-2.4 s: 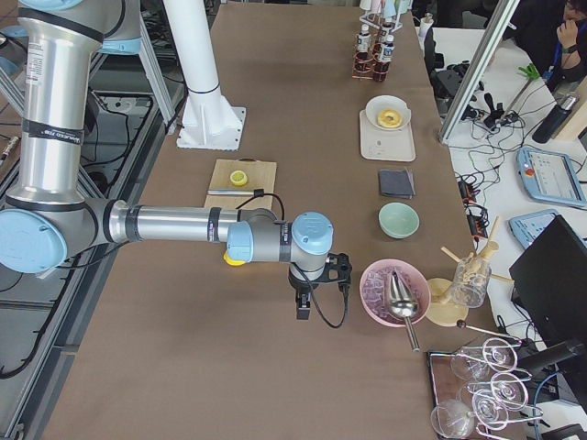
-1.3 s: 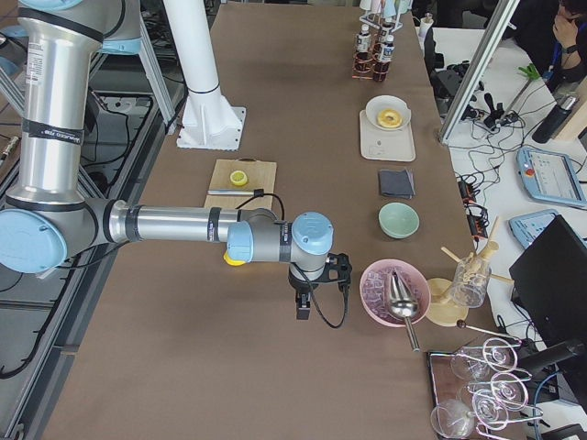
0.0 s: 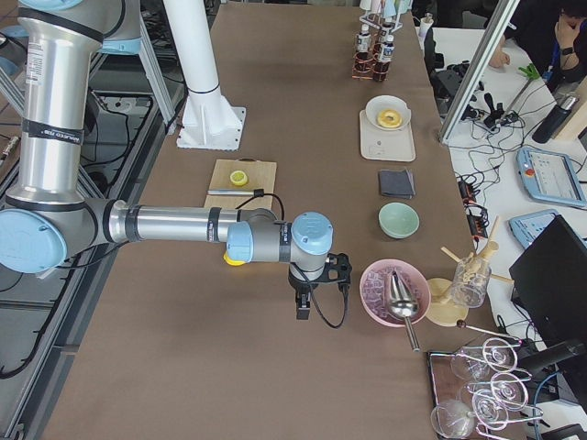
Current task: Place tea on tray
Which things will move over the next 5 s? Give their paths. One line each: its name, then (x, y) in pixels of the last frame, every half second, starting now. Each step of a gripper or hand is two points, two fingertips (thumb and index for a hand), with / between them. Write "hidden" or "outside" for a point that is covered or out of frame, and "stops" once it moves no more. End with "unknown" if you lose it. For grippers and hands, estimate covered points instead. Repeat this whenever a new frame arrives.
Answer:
robot's left gripper: outside outside outside outside (357, 2)/(352, 7) (361, 14)/(357, 21) (365, 16)/(363, 25) (365, 22)/(364, 29) (366, 23)/(365, 31) stops

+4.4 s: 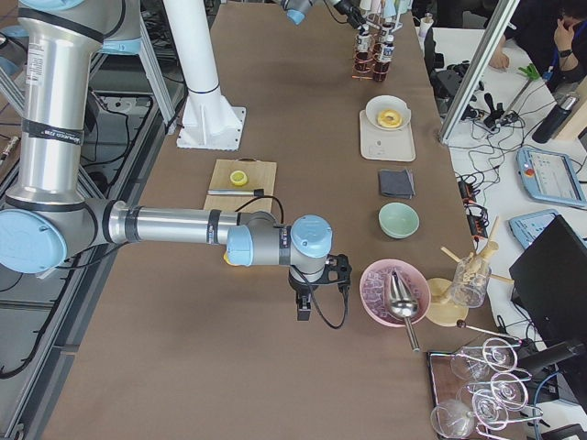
tea bottle with white cap: (362, 49) (362, 49) (363, 42) (364, 31) (365, 20) (353, 46) (342, 71) (332, 89) (325, 99) (317, 110) (317, 111)
hand on the left: (509, 60)/(506, 66) (509, 60)/(506, 66) (509, 60)/(506, 66) (509, 60)/(506, 66) (509, 60)/(506, 66) (525, 59)/(521, 66) (541, 59)/(536, 66) (548, 59)/(542, 66) (548, 60)/(543, 67) (548, 60)/(543, 67) (558, 46)/(557, 48)
hand on the right: (556, 29)/(559, 18) (556, 29)/(562, 18) (549, 35)/(553, 26) (538, 44)/(538, 39) (527, 53)/(523, 52) (532, 59)/(527, 57) (538, 64)/(532, 62) (541, 67)/(534, 64) (541, 67)/(535, 65) (542, 68)/(536, 65) (545, 72)/(539, 71)
robot's left gripper: (366, 25)/(365, 33) (367, 27)/(366, 34) (368, 29)/(367, 32) (370, 19)/(369, 22) outside outside (353, 44)/(350, 47) (334, 75)/(331, 79) (324, 88)/(320, 92) stops
robot's right gripper: (301, 282)/(301, 314) (301, 282)/(302, 314) (301, 282)/(302, 313) (301, 282)/(302, 313) (301, 282)/(301, 314) (300, 283)/(301, 314) (304, 279)/(305, 310) (308, 277)/(312, 308) stops

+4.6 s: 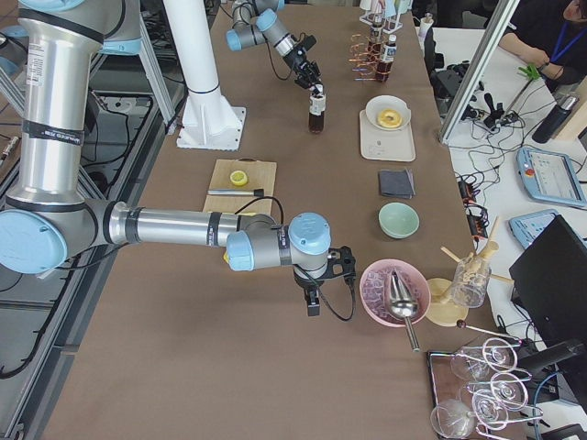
hand on the left: (548, 60)/(543, 67) (559, 44)/(558, 45) (570, 27)/(574, 24) (578, 16)/(584, 10) (577, 16)/(581, 12) (576, 16)/(579, 13) (575, 16)/(578, 15) (575, 16)/(578, 15) (575, 16)/(578, 15) (575, 16)/(578, 15) (575, 16)/(574, 8)
hand on the right: (542, 68)/(536, 65) (546, 72)/(540, 72) (550, 76)/(544, 79) (552, 79)/(547, 83) stops
robot's left gripper: (322, 90)/(319, 94) (323, 89)/(318, 94) (327, 77)/(317, 88) (341, 56)/(332, 65) (336, 33)/(329, 40) (334, 4)/(327, 11) outside outside outside/(315, 0) stops
robot's right gripper: (308, 278)/(312, 309) (308, 278)/(312, 309) (308, 278)/(312, 309) (313, 276)/(319, 306) (319, 272)/(327, 302) (321, 269)/(329, 298) (322, 267)/(331, 296) (322, 268)/(330, 298) (326, 260)/(335, 289) (344, 194)/(355, 220) (343, 110)/(353, 133)

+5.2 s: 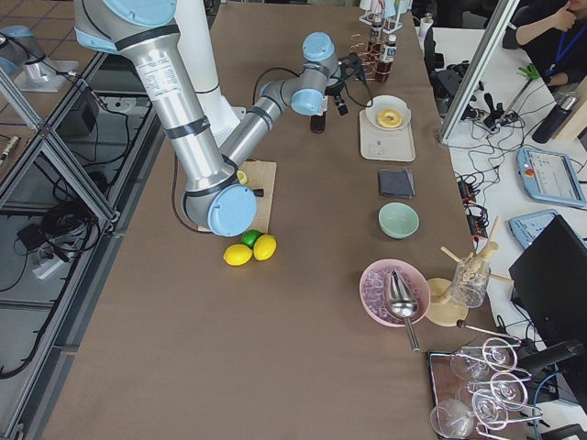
tea bottle with white cap: (319, 110) (319, 110) (319, 110) (319, 110) (319, 110) (319, 109) (334, 110) (356, 110) (379, 111) (383, 118) (386, 126)
hand on the left: (575, 16)/(571, 4) (576, 15)/(571, 4) (577, 14)/(572, 4) (578, 14)/(573, 5) (579, 14)/(577, 7) (579, 15)/(581, 10) (580, 15)/(583, 11) (580, 15)/(583, 12) (581, 16)/(583, 13) outside outside
robot's right gripper: (335, 92)/(344, 112) (322, 79)/(328, 95) (322, 79)/(326, 93) (323, 84)/(327, 97) (322, 85)/(326, 96) (324, 89)/(325, 94) (334, 82)/(336, 87) (365, 81)/(366, 85) (387, 86)/(389, 91) (399, 97)/(401, 102) (400, 104)/(402, 109)

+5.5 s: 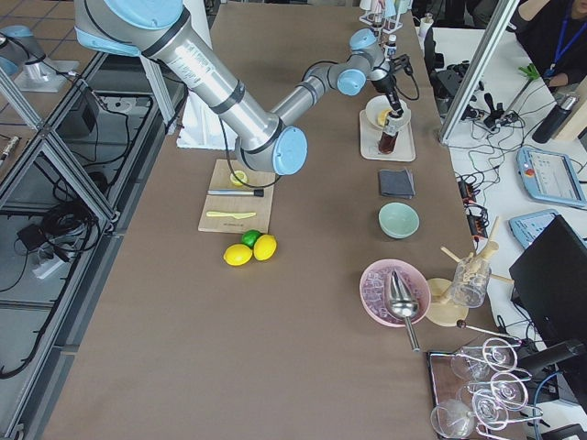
hand on the left: outside outside outside (571, 3)/(580, 5) (573, 3)/(581, 6) (575, 3)/(582, 7) (567, 13)/(574, 19) (542, 40)/(548, 49) (531, 58)/(535, 68) (536, 67)/(534, 76) (538, 72)/(533, 80)
robot's right gripper: (399, 109)/(401, 114) (401, 111)/(402, 116) (403, 101)/(408, 116) (405, 95)/(408, 114) (378, 146)/(378, 166) (349, 206)/(348, 226) (320, 275)/(322, 302) (312, 298)/(314, 331) (312, 304)/(312, 338) (305, 318)/(303, 352) (304, 322)/(302, 356)

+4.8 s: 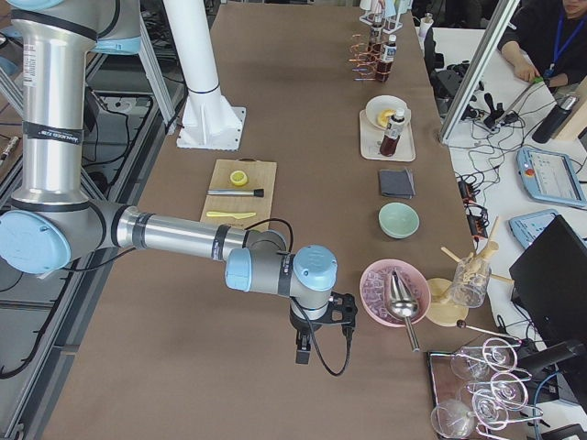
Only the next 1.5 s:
hand on the left: (538, 73)/(534, 82) (536, 69)/(531, 78) (533, 66)/(529, 75) (528, 64)/(525, 74)

